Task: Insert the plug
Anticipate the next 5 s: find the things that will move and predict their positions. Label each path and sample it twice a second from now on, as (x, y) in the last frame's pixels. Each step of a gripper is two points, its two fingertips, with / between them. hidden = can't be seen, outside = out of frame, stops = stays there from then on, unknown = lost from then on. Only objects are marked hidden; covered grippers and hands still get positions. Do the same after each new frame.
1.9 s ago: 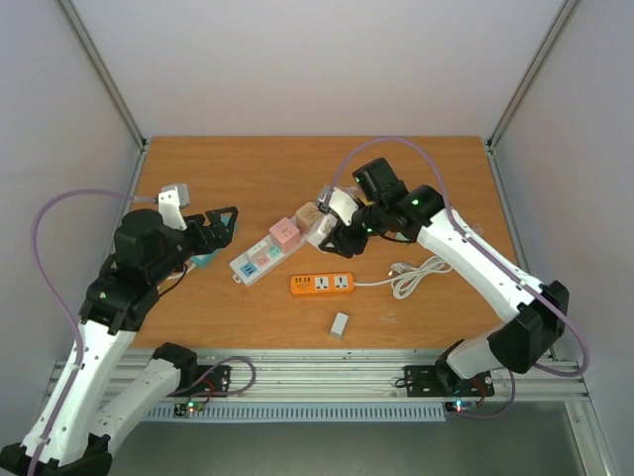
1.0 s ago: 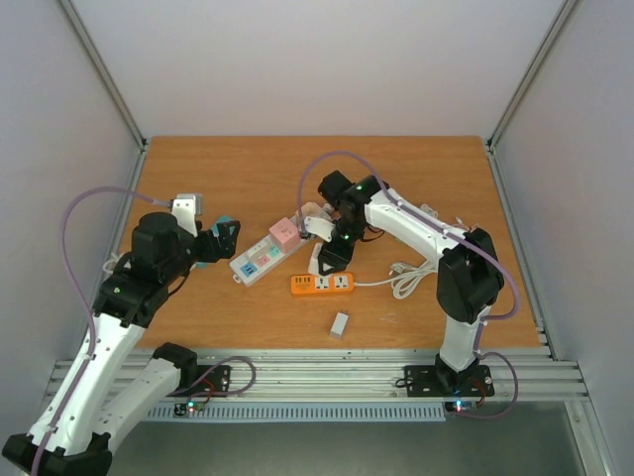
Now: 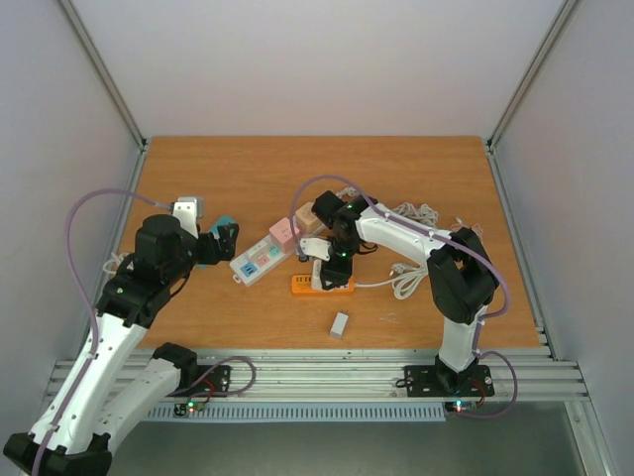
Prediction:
white cube adapter with picture: (322, 277) (322, 278) (315, 272) (308, 266) stops
orange power strip: (323, 285) (323, 285) (316, 278) (309, 271) stops
robot's left gripper: (198, 226)/(236, 227) (197, 227)/(235, 228) (197, 227)/(236, 229) (197, 227)/(235, 229) (196, 227)/(235, 228) (196, 227)/(234, 228) (196, 228)/(234, 229) (201, 230)/(238, 231) (207, 231)/(243, 234) stops
robot's right gripper: (326, 288)/(320, 269) (327, 289)/(319, 270) (324, 288)/(317, 269) (314, 281)/(308, 261) (312, 281)/(307, 262) (315, 289)/(308, 258) (322, 237)/(340, 204) (360, 245)/(393, 233) (393, 235)/(420, 235) (393, 229)/(418, 229) (394, 230)/(413, 230)

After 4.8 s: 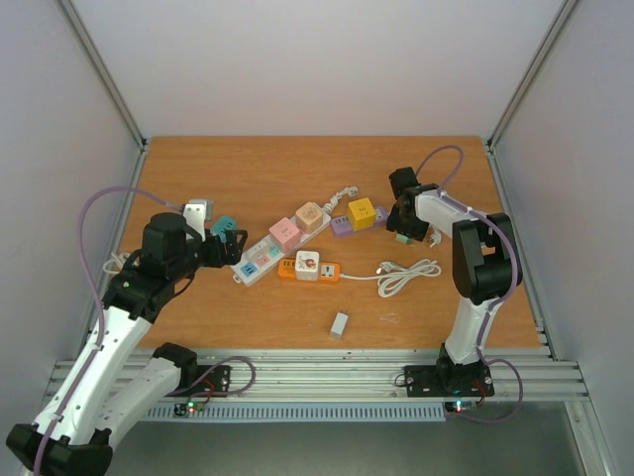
small green plug adapter: (403, 236) (402, 235) hidden (335, 224) (322, 228) (317, 234) (315, 233) (311, 227) (309, 226) (305, 229) (304, 232)
robot's left gripper: (209, 231)/(245, 234) (210, 232)/(246, 234) (227, 232)/(259, 234) (280, 238)/(302, 240) (300, 235)/(320, 238) (305, 229)/(320, 231) (308, 231)/(316, 232) (303, 227)/(311, 227) (300, 228)/(307, 227) (299, 231)/(311, 228) (304, 239)/(317, 234)
robot's right gripper: (394, 230)/(413, 230) (395, 229)/(411, 229) (383, 205)/(399, 207) (330, 217)/(345, 220) (316, 221)/(330, 227) (308, 226)/(321, 232) (302, 223)/(326, 231) (328, 236)/(353, 213) (305, 251)/(317, 223) (301, 245)/(306, 229) (304, 249)/(305, 231)

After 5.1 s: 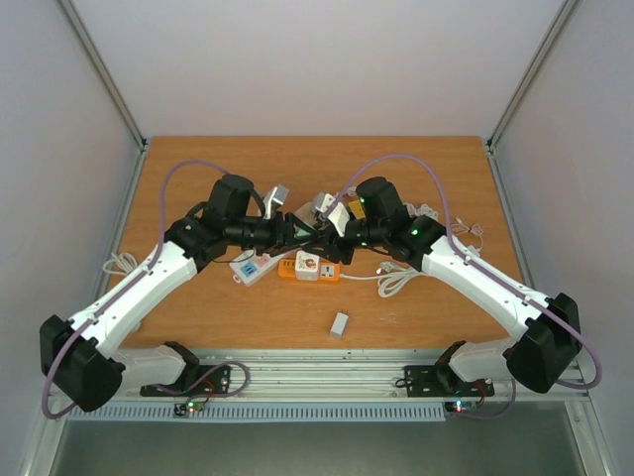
small green plug adapter: (304, 233) (297, 230) (262, 216) hidden hidden hidden hidden hidden hidden (209, 228) (209, 228)
robot's left gripper: (306, 241)/(317, 236) (304, 236)/(311, 235) (261, 220)/(269, 226) (218, 220)/(227, 224) (205, 232)/(213, 237) (203, 232)/(210, 236) (204, 235)/(211, 239) (205, 231)/(212, 235) (195, 222)/(221, 232) (159, 182)/(199, 186) (150, 208)/(188, 196)
robot's right gripper: (304, 250)/(305, 232) (302, 256)/(303, 226) (316, 248)/(331, 218) (317, 257)/(335, 235) (320, 259)/(339, 239) (320, 260)/(337, 241) (318, 262)/(336, 243) (318, 262)/(335, 243) (323, 260)/(343, 242) (330, 260)/(352, 245) (335, 281)/(362, 269)

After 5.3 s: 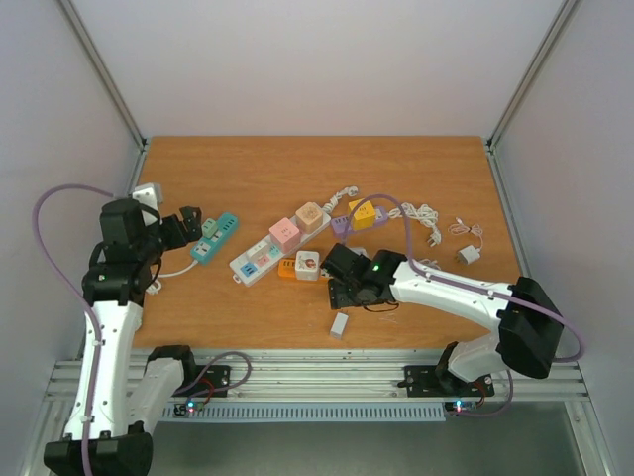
white rectangular charger: (339, 325) (340, 326) (341, 326) (325, 302) (287, 229) (281, 204) (281, 195) (281, 192) (281, 190) (275, 193) (227, 210)
robot's left gripper: (160, 221)/(198, 212) (161, 222)/(199, 213) (160, 222)/(198, 214) (170, 219)/(207, 213) (199, 212)/(231, 215) (240, 202)/(264, 211) (267, 192)/(295, 208) (274, 187)/(296, 201) (275, 186)/(292, 197) (263, 190)/(282, 200) (209, 204)/(228, 209)
robot's right gripper: (334, 303)/(359, 289) (331, 325)/(349, 313) (334, 327)/(344, 321) (319, 301)/(328, 295) (285, 228)/(293, 225) (282, 199)/(288, 201) (285, 189)/(291, 194) (284, 186)/(288, 192) (285, 186)/(290, 192) (315, 186)/(330, 199) (338, 213)/(357, 220)

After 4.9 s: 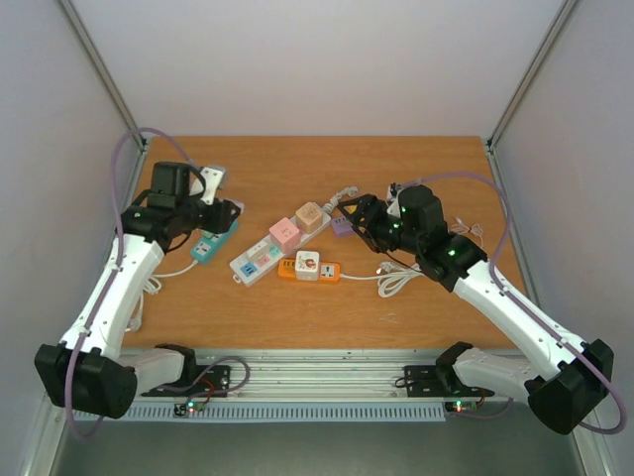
small green plug adapter: (209, 228) (209, 228) (209, 228) (209, 228) (209, 228) (209, 228) (209, 228) (209, 228) (210, 227) (213, 227) (222, 228)
white rectangular charger: (233, 208) (189, 226) (192, 234) (193, 237) (193, 240) (193, 241) (194, 240) (195, 238) (196, 237) (199, 237) (207, 238)
robot's left gripper: (219, 205)/(238, 211) (174, 223)/(194, 226) (180, 229)/(197, 236) (182, 233)/(196, 241) (183, 231)/(196, 241) (185, 238)/(197, 250) (186, 233)/(198, 245) (186, 233)/(198, 244) (188, 234)/(200, 244) (193, 234)/(205, 243) (204, 233)/(217, 243)
robot's right gripper: (335, 211)/(354, 218) (347, 219)/(366, 227) (345, 229)/(364, 236) stops

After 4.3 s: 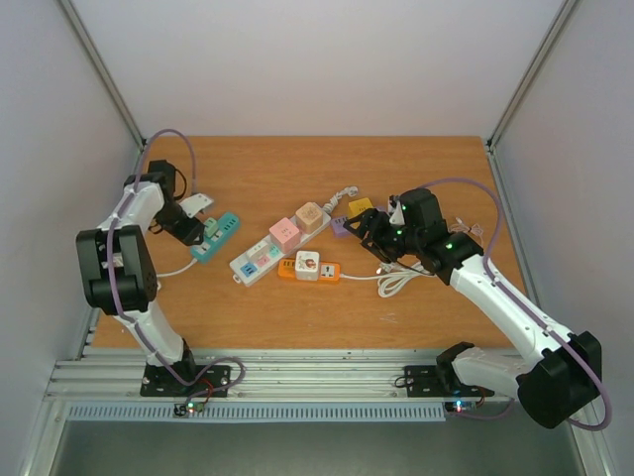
small green plug adapter: (210, 227) (219, 228) (228, 228) stops
teal power strip: (215, 237) (223, 237) (232, 238) stops
white rectangular charger: (196, 237) (204, 237) (212, 238) stops
white charger with pink cable: hidden hidden hidden hidden hidden hidden (469, 255) (467, 254) (462, 252) (443, 234) (404, 227)
robot's left gripper: (189, 234)/(202, 243) (205, 233)/(217, 242) (199, 227)/(222, 244) (166, 185)/(204, 195) (152, 210)/(188, 195) (172, 241)/(204, 230) (177, 247)/(212, 241) (177, 247)/(212, 242) (177, 247)/(213, 242) (186, 242)/(219, 239) (208, 223)/(227, 214)
robot's right gripper: (341, 230)/(360, 236) (341, 230)/(361, 236) (341, 230)/(361, 235) (345, 233)/(367, 238) (378, 233)/(411, 232) (429, 241)/(470, 243) (460, 238)/(486, 252) (459, 237)/(480, 249) (459, 246)/(471, 253) (447, 230)/(459, 239) (402, 214)/(414, 222)

